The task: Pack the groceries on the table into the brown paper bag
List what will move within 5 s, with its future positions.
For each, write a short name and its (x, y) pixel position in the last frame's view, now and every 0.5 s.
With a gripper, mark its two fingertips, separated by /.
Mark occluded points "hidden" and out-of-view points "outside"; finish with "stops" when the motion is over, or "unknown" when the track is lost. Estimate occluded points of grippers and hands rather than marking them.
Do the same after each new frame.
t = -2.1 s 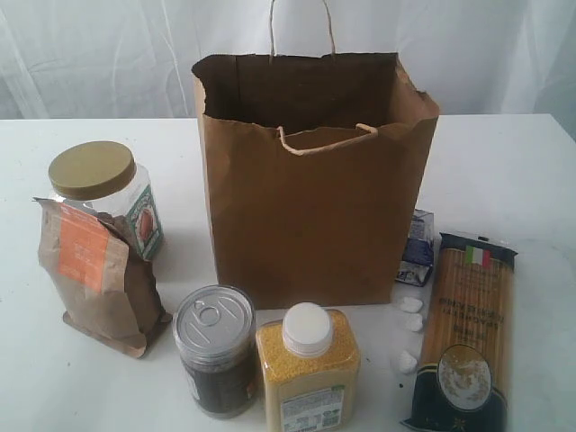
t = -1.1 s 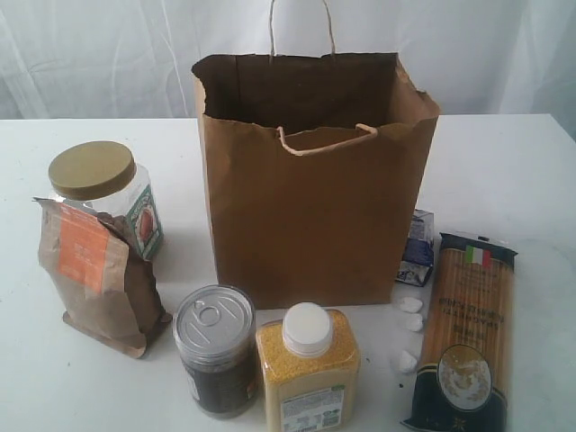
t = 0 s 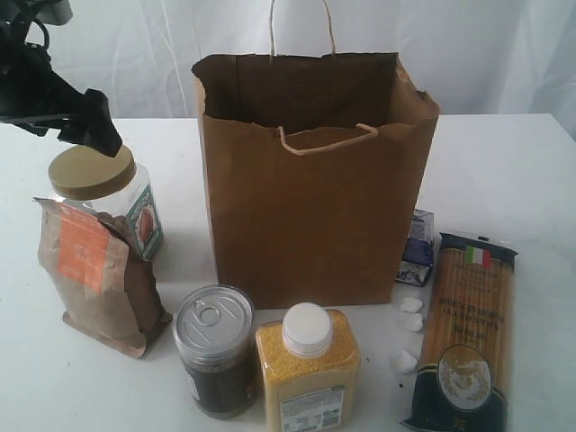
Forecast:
clear nut jar with gold lid: (110, 205) (110, 205) (110, 205) (108, 192) (99, 127) (90, 63) (83, 11) hidden (284, 17) (292, 48) (291, 74)
robot's left gripper: (64, 65)/(140, 78) (77, 83)/(149, 98) (86, 97)/(156, 111) (86, 100)/(155, 115) (82, 101)/(153, 114) (45, 22)/(126, 39) outside outside outside outside outside

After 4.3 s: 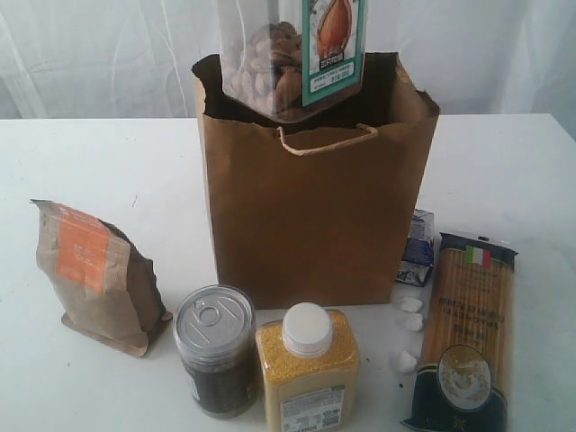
clear nut jar with gold lid: (292, 38) (291, 64) (290, 89) (278, 119) (284, 153) (281, 164) (266, 170) (255, 175) stops
brown paper bag with handles: (311, 180) (310, 181) (310, 182) (308, 185) (308, 187) (307, 188) (292, 190) (279, 191) stops
robot's left gripper: outside outside outside outside (278, 11)/(341, 46) (274, 29)/(334, 69) (266, 57)/(325, 94) (237, 46)/(300, 85) (233, 49)/(300, 81) (232, 51)/(300, 81) (236, 56)/(301, 88)

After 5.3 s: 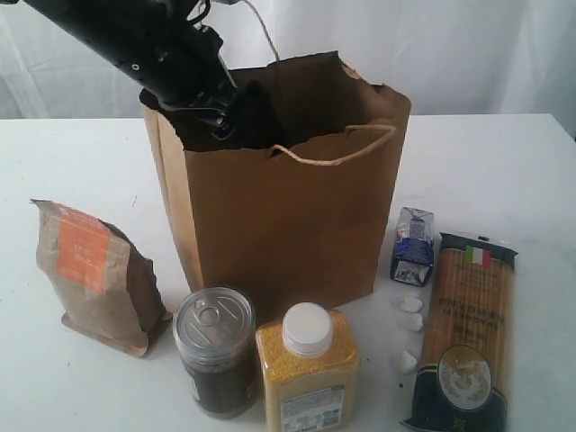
robot's left gripper: (245, 47)/(313, 70) outside outside outside/(13, 141) (31, 143)/(35, 144) (34, 107)/(38, 110) (54, 144)/(80, 153) (8, 168)/(32, 172) (6, 164)/(30, 169) outside outside

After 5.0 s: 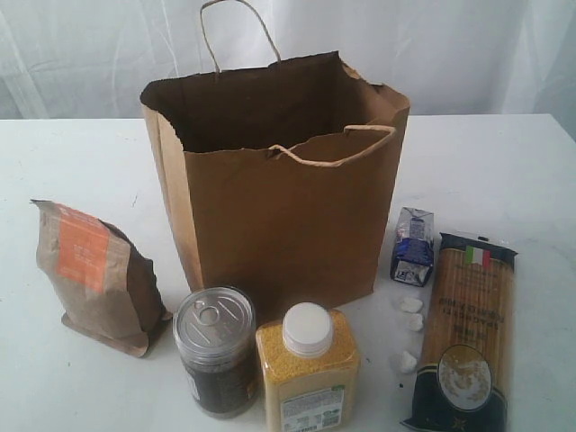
robot's right gripper: outside outside outside outside outside outside outside outside outside (556, 293)/outside (373, 397)/(378, 306)

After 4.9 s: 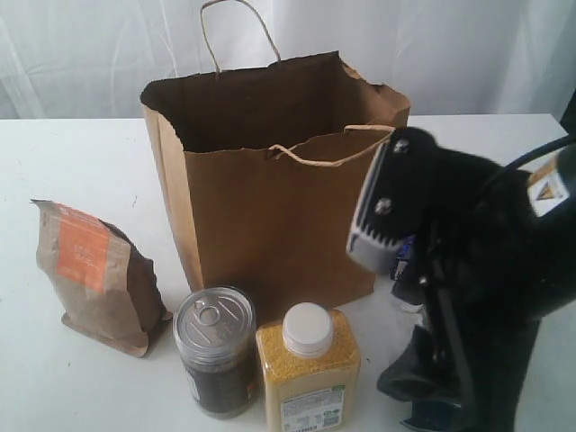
yellow grain bottle with white cap: (308, 372) (308, 372) (304, 380) (373, 367) (455, 247) (447, 89) (373, 76) (311, 76) (306, 126) hidden hidden
robot's right gripper: (392, 390)/(402, 302) (311, 391)/(309, 307) (298, 401)/(302, 337) (352, 404)/(372, 334) (452, 284)/(488, 214) outside outside (273, 67)/(318, 27) (274, 116)/(314, 84) (286, 147)/(323, 119) (277, 159)/(324, 127)

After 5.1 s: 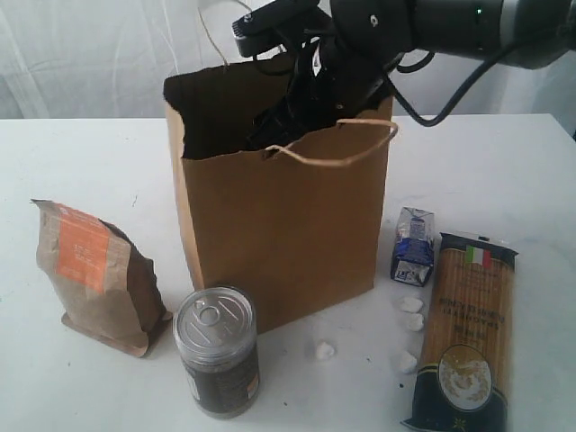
dark can with silver pull-tab lid: (217, 351) (217, 351) (217, 351) (217, 351) (217, 351) (217, 351) (218, 351) (219, 351) (232, 357) (211, 212) (193, 41)
robot's right gripper: (275, 155)/(328, 119) (287, 72)/(352, 36) outside (502, 73)/outside (428, 394)/(489, 313) (240, 373)/(308, 309) (183, 358)/(257, 295) (185, 371)/(252, 307) (190, 368)/(246, 318) (169, 275)/(249, 193) outside

